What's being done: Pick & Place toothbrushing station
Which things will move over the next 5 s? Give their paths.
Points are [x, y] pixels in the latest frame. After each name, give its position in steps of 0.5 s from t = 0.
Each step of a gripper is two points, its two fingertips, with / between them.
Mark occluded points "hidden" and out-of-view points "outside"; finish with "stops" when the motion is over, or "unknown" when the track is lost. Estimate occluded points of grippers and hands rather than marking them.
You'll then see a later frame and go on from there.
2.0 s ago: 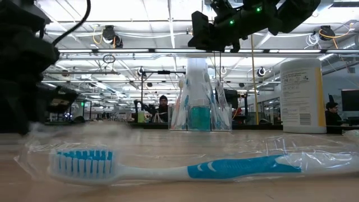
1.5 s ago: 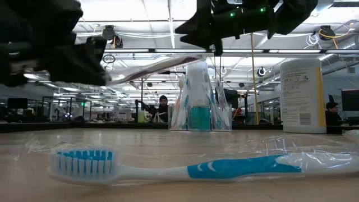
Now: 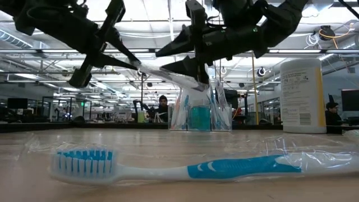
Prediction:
wrapped purple toothbrush: [171, 76] [175, 66] [175, 67] [174, 69] [173, 68] [173, 65] [173, 55] [170, 39] [169, 32] stops
robot's left gripper: [140, 64]/[138, 68] [150, 52]/[149, 56] [150, 54]/[148, 59] [151, 51]/[149, 57] [151, 50]/[149, 58] [152, 35]/[148, 52] [131, 13]/[128, 18] [136, 31]/[128, 28] [160, 21]/[154, 16] [164, 20]/[160, 16] [162, 19]/[162, 19]
robot's right gripper: [158, 59]/[162, 71] [158, 58]/[161, 70] [160, 66]/[162, 71] [161, 68]/[162, 70] [161, 69]/[162, 70] [162, 70]/[162, 71] [162, 52]/[162, 53] [161, 39]/[161, 40] [160, 31]/[160, 32] stops

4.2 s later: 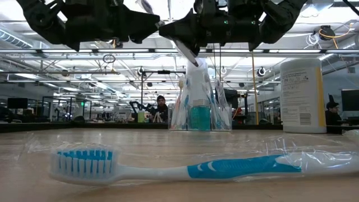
wrapped purple toothbrush: [169, 32] [169, 32] [170, 36] [172, 45] [174, 55] [174, 67] [173, 81] [172, 94] [173, 100] [173, 103] [174, 105]
robot's left gripper: [164, 24]/[159, 20] [163, 19]/[161, 17] [163, 21]/[162, 21] [163, 38]/[163, 38] [163, 49]/[163, 49] [170, 40]/[170, 40] [169, 53]/[170, 53] [172, 78]/[172, 77] [171, 87]/[172, 87] [159, 60]/[159, 58] [131, 43]/[129, 41]
robot's right gripper: [160, 31]/[160, 32] [160, 31]/[160, 33] [160, 33]/[160, 36] [170, 66]/[171, 72] [185, 81]/[186, 87] [197, 99]/[199, 105] [194, 95]/[196, 101] [189, 88]/[191, 94] [189, 88]/[191, 94] [187, 87]/[189, 92] [176, 66]/[177, 71]

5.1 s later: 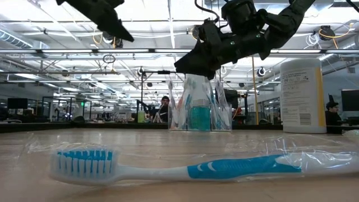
wrapped green toothbrush: [355, 135] [355, 135] [355, 135] [355, 135] [355, 135] [355, 135] [355, 135] [355, 135] [355, 135] [355, 135] [342, 132]
robot's left gripper: [132, 41]/[131, 39] [140, 52]/[140, 50] [139, 40]/[136, 34] [123, 23]/[118, 16] [114, 57]/[109, 52] [115, 55]/[111, 50] [115, 56]/[111, 51] [116, 56]/[112, 51] stops
robot's right gripper: [176, 66]/[177, 70] [185, 84]/[189, 86] [177, 69]/[180, 73] [179, 65]/[183, 68] [182, 67]/[186, 70] [183, 69]/[188, 75] [217, 51]/[221, 58] [272, 57]/[281, 68] outside outside outside

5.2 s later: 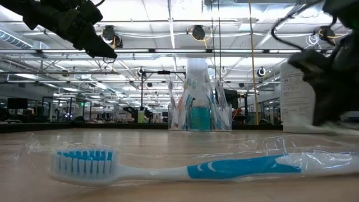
wrapped green toothbrush: [331, 128] [240, 73] [223, 63] [220, 84] [221, 95] [222, 98] [220, 99] stops
robot's left gripper: [117, 56]/[113, 52] [119, 53]/[115, 49] [119, 53]/[116, 49] [119, 53]/[116, 49] [118, 54]/[115, 51] [118, 55]/[114, 51] [117, 56]/[114, 52] [118, 55]/[114, 47] [98, 29]/[84, 12] [95, 28]/[81, 14] [105, 36]/[97, 25]
robot's right gripper: [322, 125]/[322, 125] [239, 60]/[239, 60] [224, 47]/[224, 47] [220, 68]/[220, 68] [220, 81]/[220, 81] [223, 91]/[224, 91] [216, 81]/[222, 83] [206, 69]/[210, 74] [203, 28]/[203, 38] outside outside

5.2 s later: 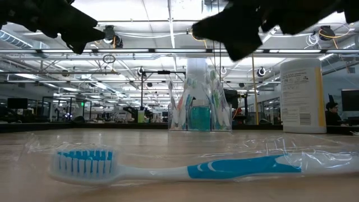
wrapped blue toothbrush: [202, 167] [200, 167] [195, 168] [177, 37] [170, 4] [170, 3] [170, 3] [170, 6] [171, 9] [167, 15] [167, 37]
robot's left gripper: [105, 36]/[97, 25] [105, 36]/[97, 25] [105, 36]/[97, 25] [105, 36]/[97, 25] [108, 27]/[99, 18] [121, 23]/[117, 16] [145, 19]/[140, 11] outside outside [161, 3]/[161, 3] [157, 42]/[157, 41]
robot's right gripper: outside/[199, 30] [313, 173]/[263, 166] [298, 185]/[283, 179] [186, 34]/[186, 34] outside [172, 2]/[173, 3] [172, 1]/[173, 2] [172, 9]/[172, 10] [172, 13]/[172, 15] [172, 22]/[173, 24] [180, 51]/[184, 51]

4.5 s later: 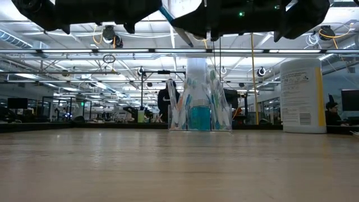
wrapped blue toothbrush: [167, 15] [167, 37] [170, 61] [180, 91] [178, 98] [180, 99] stops
robot's left gripper: [161, 3]/[161, 3] [157, 42]/[157, 41] [170, 48]/[171, 48] [182, 81]/[182, 81] [177, 91]/[179, 90] [168, 95]/[172, 95] [156, 78]/[158, 78] [138, 68]/[140, 67] [131, 81]/[131, 80] [128, 84]/[128, 83] [125, 59]/[125, 56]
robot's right gripper: [172, 22]/[173, 24] [180, 51]/[184, 51] [182, 57]/[187, 56] [183, 59]/[188, 58] [184, 59]/[188, 58] [184, 60]/[188, 59] [184, 60]/[188, 61] [181, 64]/[185, 67] [187, 79]/[192, 82] [202, 77]/[206, 81] [261, 73]/[266, 80]

